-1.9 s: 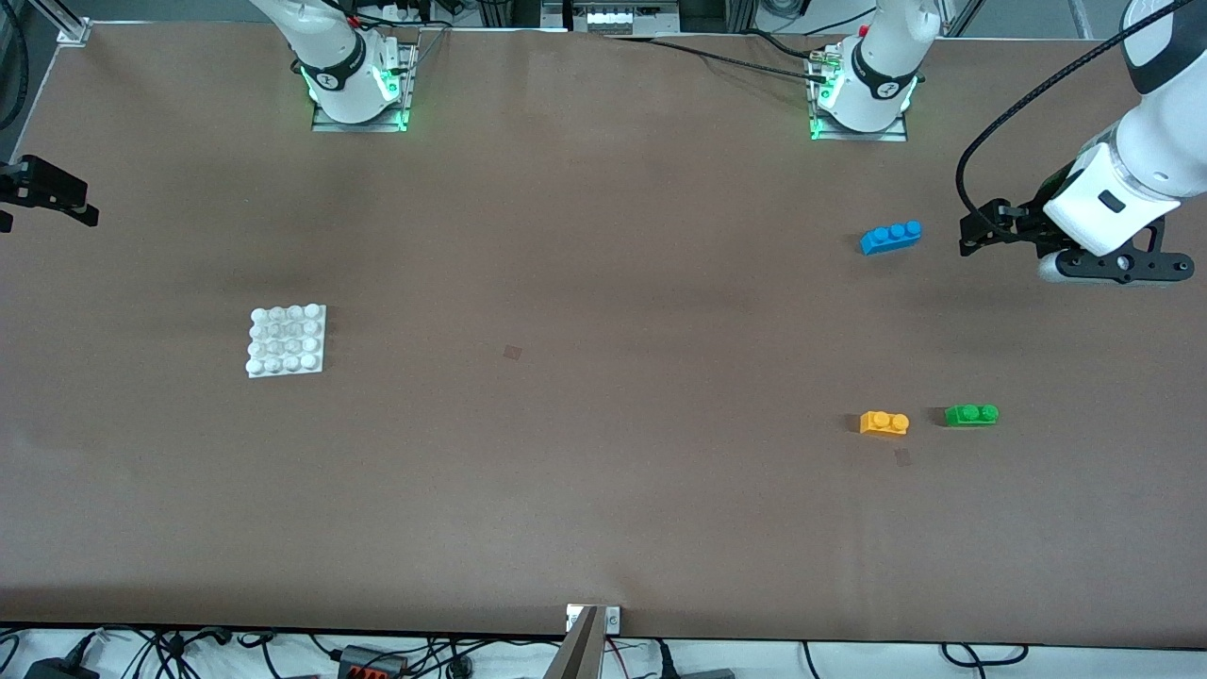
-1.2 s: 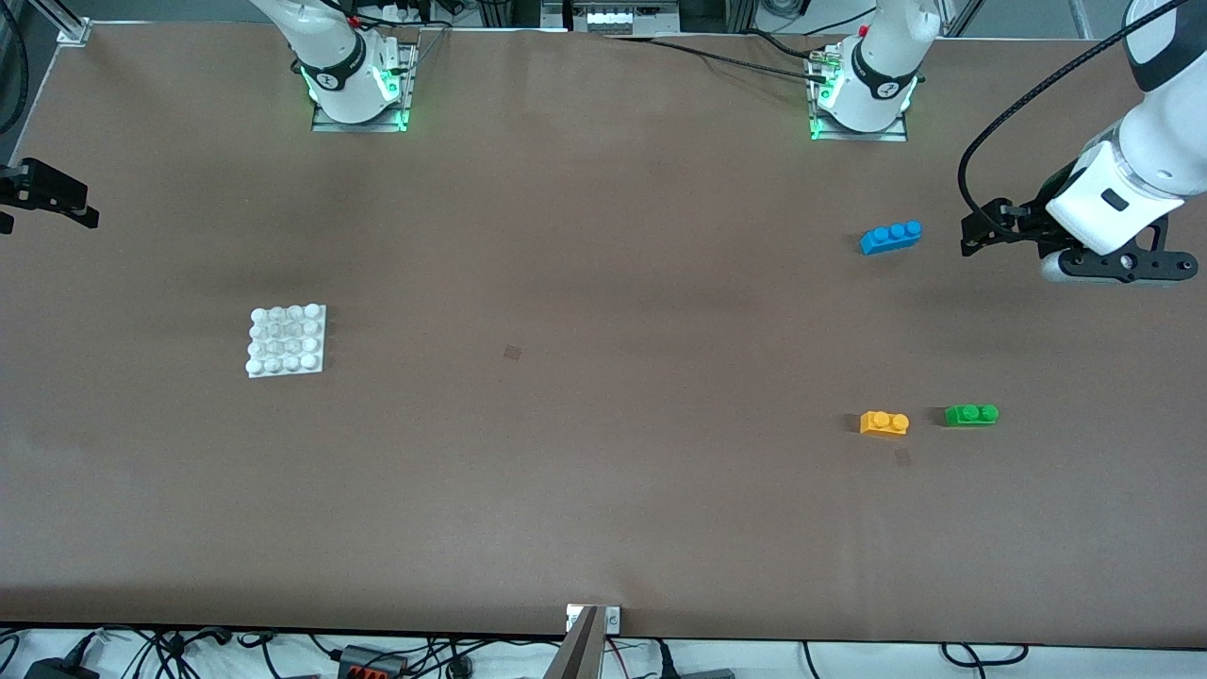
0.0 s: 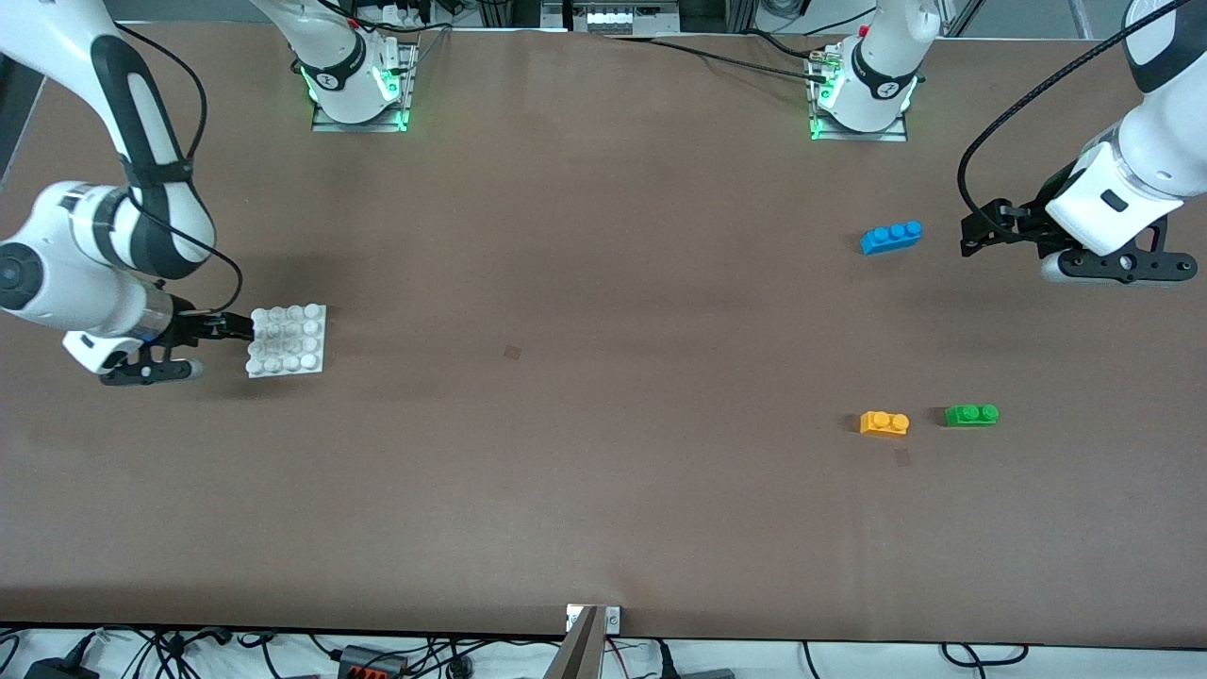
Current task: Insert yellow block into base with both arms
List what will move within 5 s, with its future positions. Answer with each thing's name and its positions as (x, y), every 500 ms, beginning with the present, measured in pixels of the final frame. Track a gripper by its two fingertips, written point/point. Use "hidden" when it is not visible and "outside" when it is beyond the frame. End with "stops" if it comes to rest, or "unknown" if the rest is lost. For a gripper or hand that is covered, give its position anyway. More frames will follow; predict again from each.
white studded base: (287, 341) (287, 341) (287, 341) (289, 341) (305, 343) (375, 343) (480, 338) (566, 335) (613, 332) (622, 330) (622, 330)
robot's left gripper: (964, 251)/(1035, 253) (964, 250)/(1034, 253) (961, 278)/(1029, 279) (916, 367)/(974, 366) (886, 406)/(939, 405) (876, 417)/(929, 424) (872, 421)/(924, 429) (866, 422)/(916, 430) (865, 423)/(915, 431) (863, 421)/(911, 429) (868, 423)/(903, 429)
robot's right gripper: (194, 341)/(246, 336) (226, 339)/(272, 335) (243, 339)/(274, 337) (248, 341)/(279, 338) (265, 343)/(293, 340) (335, 344)/(362, 339) (444, 336)/(463, 332) (540, 328)/(560, 326) (579, 327)/(602, 324) (579, 330)/(619, 325) (438, 316)/(499, 314)

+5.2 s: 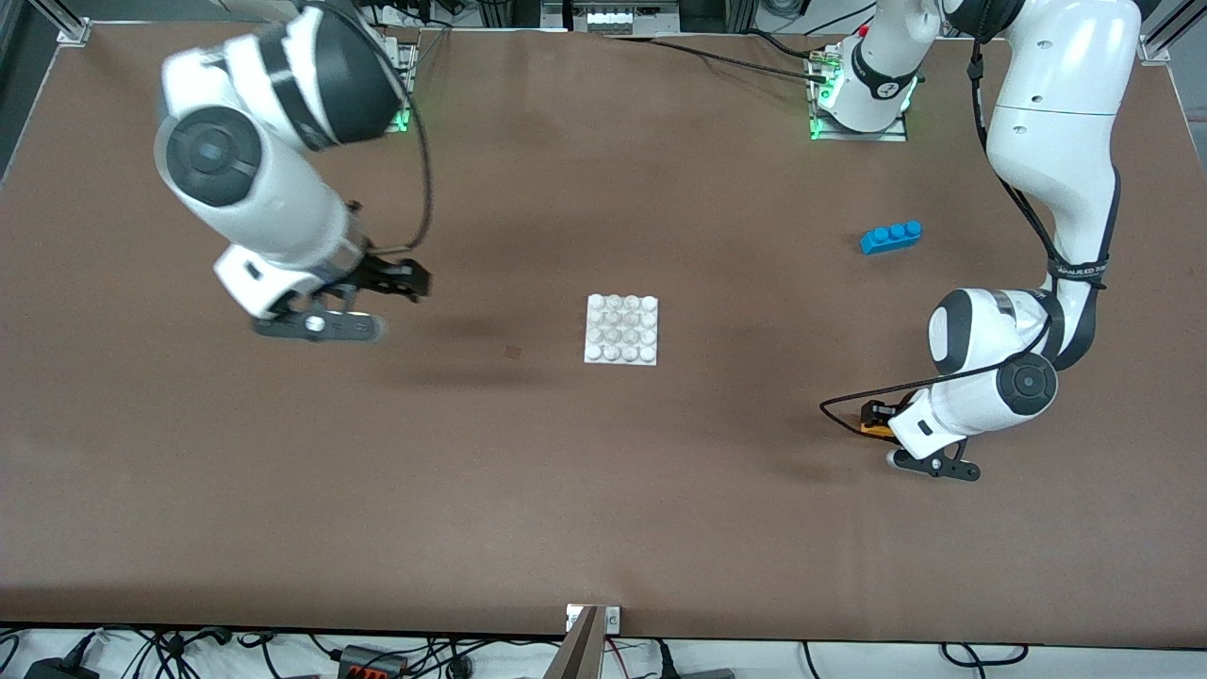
yellow block: (884, 424) (867, 414) (843, 400) (817, 384) (812, 383) (774, 365) hidden hidden (624, 313) stops
robot's left gripper: (867, 423)/(902, 430) (846, 414)/(882, 424) (828, 399)/(864, 409) (799, 381)/(837, 389) (797, 380)/(835, 388) (767, 368)/(806, 374) (682, 330)/(721, 335) (621, 314)/(657, 318) (595, 307)/(631, 313) (604, 317)/(639, 323) (605, 318)/(640, 324)
robot's right gripper: (344, 292)/(412, 295) (135, 250)/(213, 247) (58, 237)/(132, 230) (56, 208)/(131, 199) (57, 209)/(133, 200) (42, 208)/(117, 201) stops

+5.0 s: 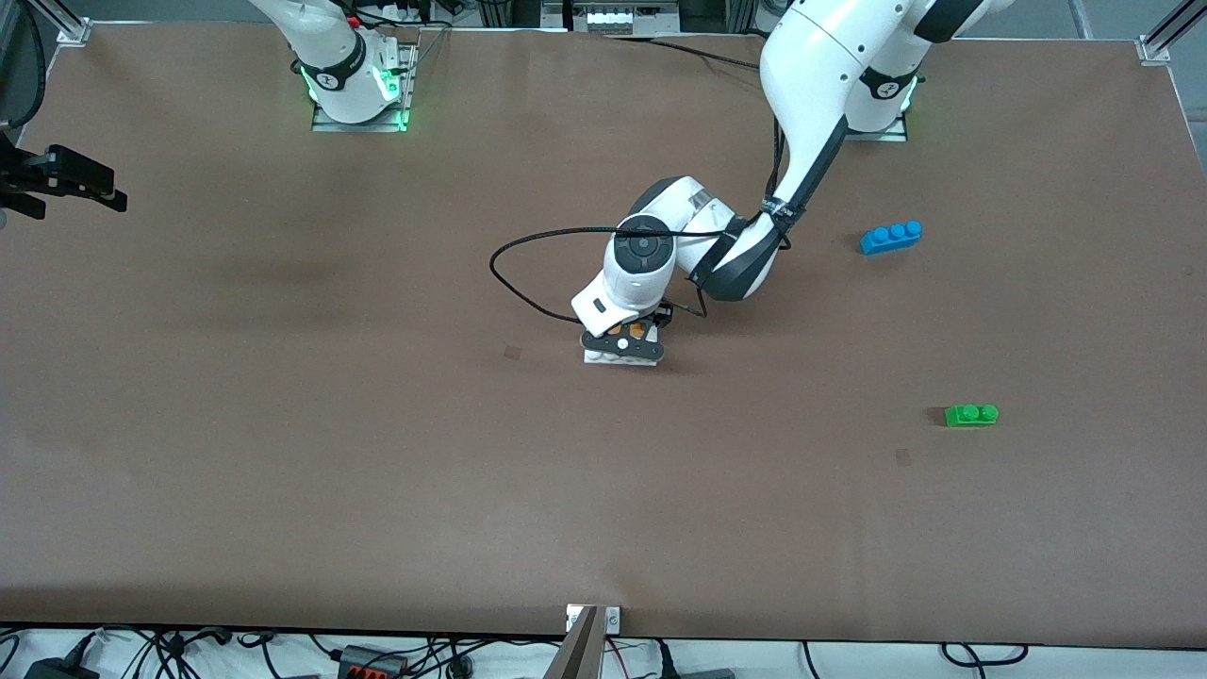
robot's left gripper: (605, 318)/(640, 324) (608, 314)/(643, 319) (609, 310)/(643, 314) (604, 314)/(639, 318) (603, 317)/(649, 322) (659, 340)/(714, 339) (814, 342)/(876, 342) (928, 297)/(996, 295) (948, 276)/(1019, 272) (971, 276)/(1044, 277) (966, 275)/(1038, 277)

